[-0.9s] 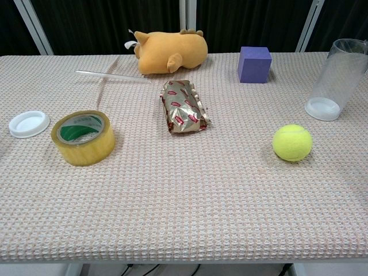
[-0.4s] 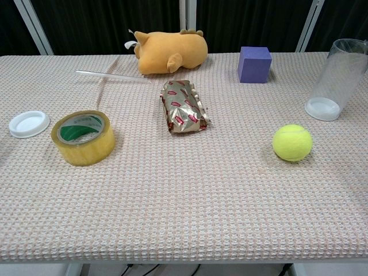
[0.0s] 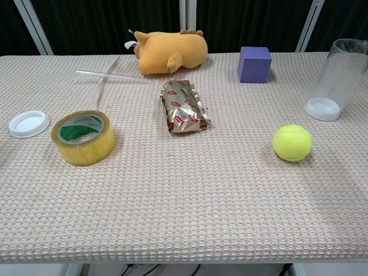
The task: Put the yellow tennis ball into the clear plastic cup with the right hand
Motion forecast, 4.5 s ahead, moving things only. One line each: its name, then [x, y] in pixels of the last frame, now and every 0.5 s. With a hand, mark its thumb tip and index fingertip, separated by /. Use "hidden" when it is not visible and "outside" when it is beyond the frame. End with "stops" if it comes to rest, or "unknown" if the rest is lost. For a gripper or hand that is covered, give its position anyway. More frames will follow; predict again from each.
yellow tennis ball: [292, 143] [292, 143] [292, 143] [294, 143] [305, 81] [344, 41] [367, 24] [351, 57] [329, 97] [329, 99]
right robot hand: outside [325, 151]/[284, 87] [300, 160]/[263, 108] [298, 161]/[277, 132] [305, 102]/[286, 67] outside outside outside outside outside

